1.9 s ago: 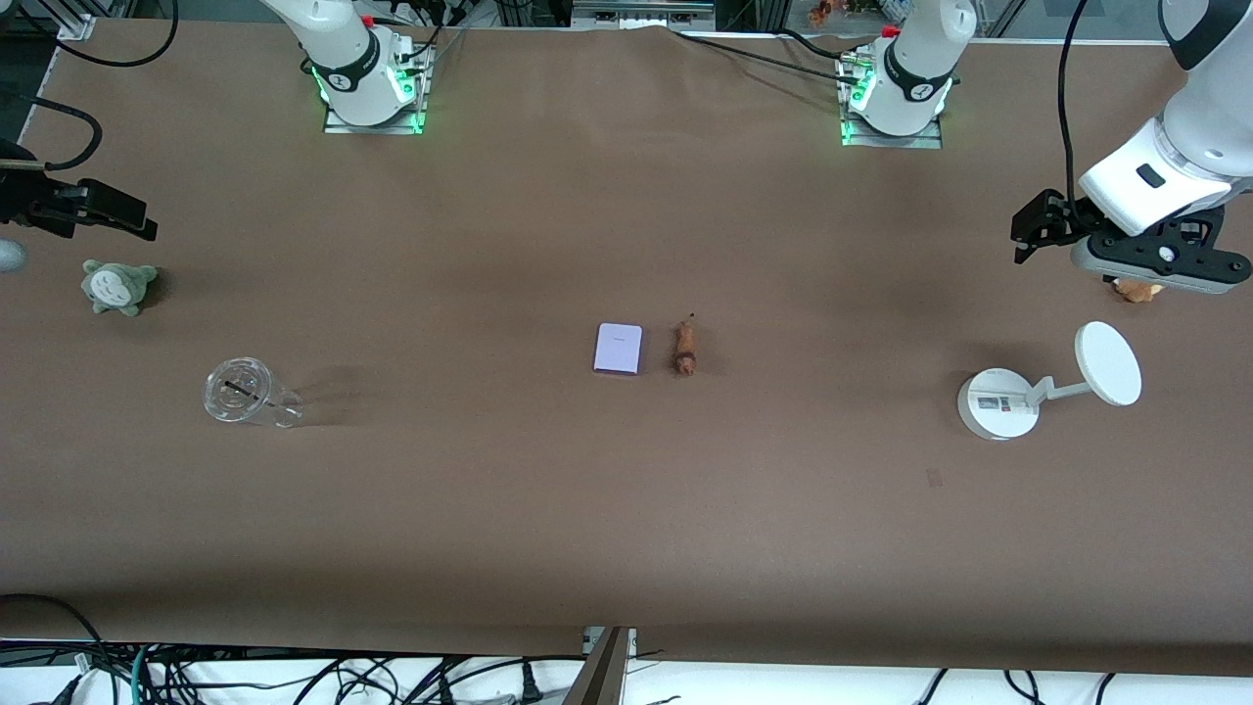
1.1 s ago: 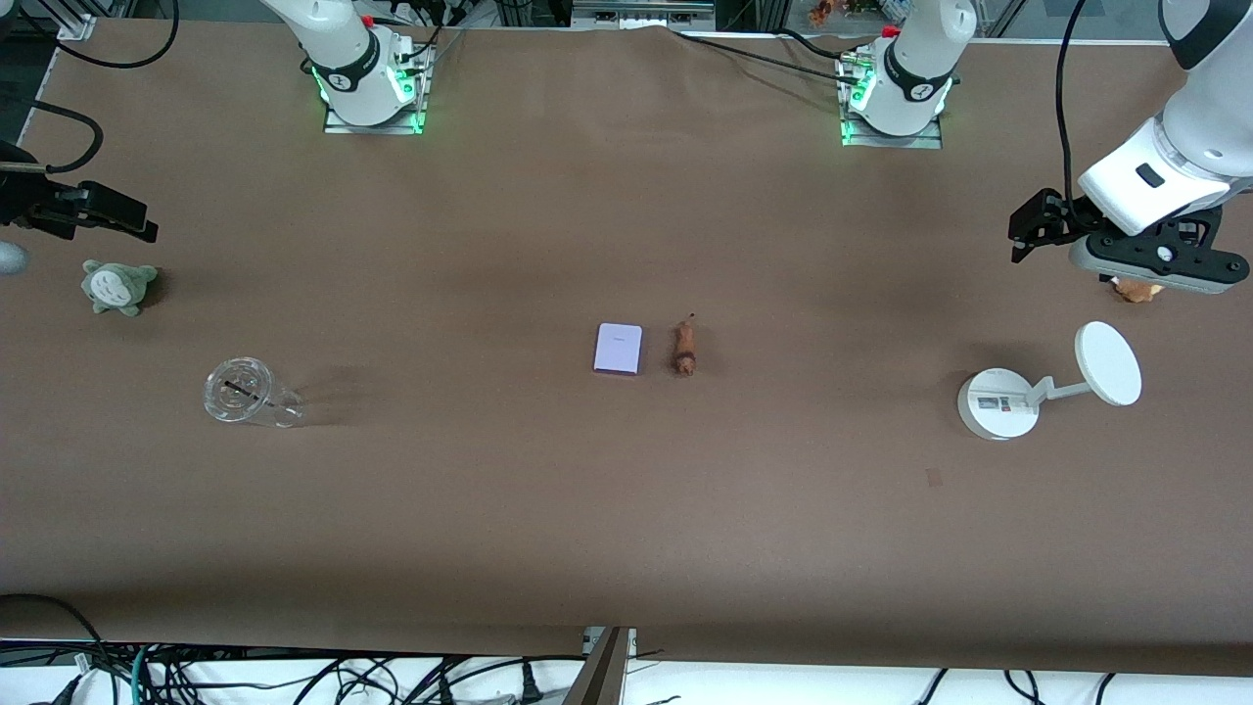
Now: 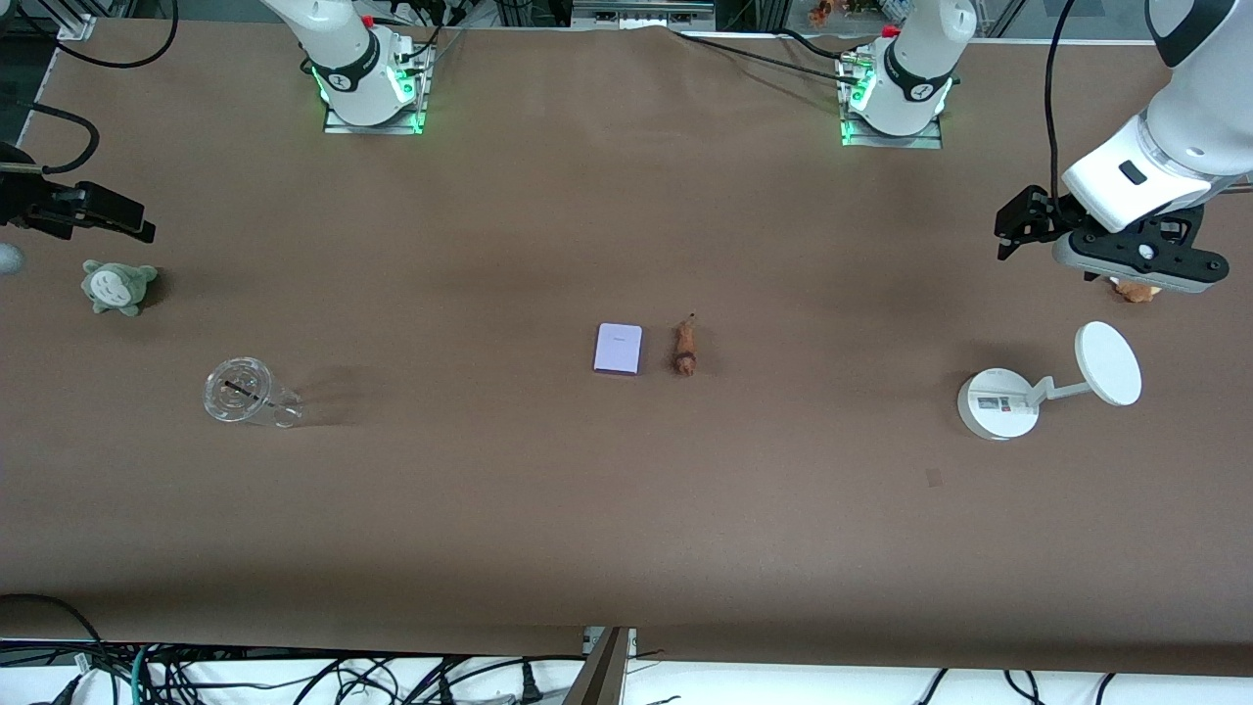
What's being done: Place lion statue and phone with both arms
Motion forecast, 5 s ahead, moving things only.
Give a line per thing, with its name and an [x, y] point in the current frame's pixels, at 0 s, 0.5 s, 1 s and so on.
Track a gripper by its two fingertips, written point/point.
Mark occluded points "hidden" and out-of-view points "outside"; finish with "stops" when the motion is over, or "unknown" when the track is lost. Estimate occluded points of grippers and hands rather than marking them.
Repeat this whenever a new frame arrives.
brown lion statue: [685, 347] [685, 347] [685, 347] [685, 347] [685, 347] hidden hidden hidden hidden [924, 386] [922, 387]
robot's left gripper: [1003, 252]/[1082, 271] [923, 254]/[986, 276] [787, 315]/[843, 337] [699, 336]/[753, 354] [671, 338]/[721, 352] [663, 339]/[710, 353] [677, 348]/[695, 353] [765, 365]/[786, 367] [901, 376]/[923, 377] [933, 381]/[954, 384] [920, 391]/[939, 395]
robot's right gripper: [75, 232]/[149, 235] [111, 246]/[184, 247] [141, 261]/[211, 260] [189, 290]/[258, 290] [258, 330]/[324, 331] [321, 353]/[383, 354] [377, 357]/[436, 359] [441, 352]/[498, 355] [524, 338]/[577, 346] [580, 325]/[631, 331] [596, 325]/[645, 329]

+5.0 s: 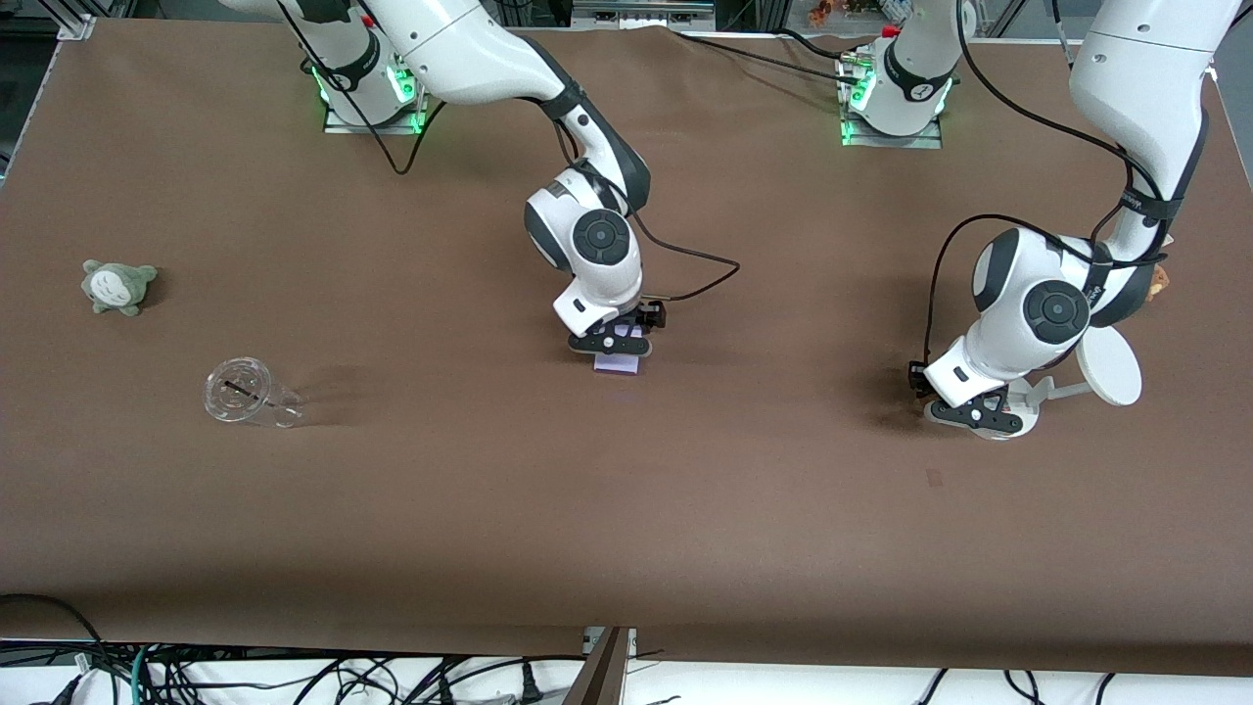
lavender folded phone: [619, 349] [619, 349] [619, 349] [619, 349] [619, 349] [608, 360] [542, 382] [427, 405] [379, 412] [366, 410] [361, 409]
robot's left gripper: [920, 391]/[940, 395] [912, 391]/[946, 397] [907, 387]/[961, 398] [950, 354]/[1014, 365] [1026, 279]/[1106, 288] [1035, 276]/[1118, 285] [1045, 256]/[1130, 264] [1026, 239]/[1108, 248] stops
robot's right gripper: [597, 325]/[646, 329] [601, 325]/[650, 329] [597, 331]/[646, 336] [595, 333]/[644, 337] [595, 334]/[643, 339] [597, 338]/[639, 342] [520, 375]/[565, 378] [384, 396]/[432, 399] [339, 390]/[385, 390] [337, 395]/[382, 394] [328, 400]/[381, 397]

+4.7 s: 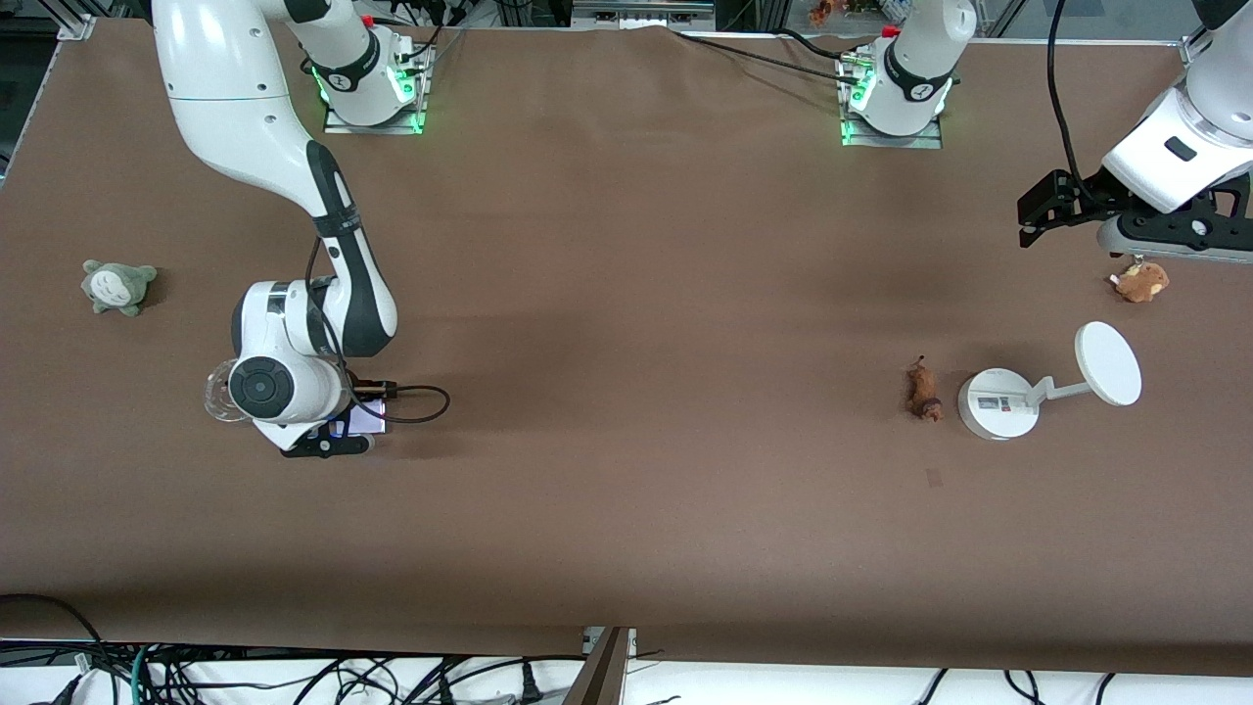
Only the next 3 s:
robot's right gripper: [336, 394]/[381, 393] [324, 405]/[379, 401] [267, 400]/[333, 395] [149, 334]/[221, 331] [123, 253]/[195, 248] [102, 213]/[176, 211] [93, 218]/[170, 215]

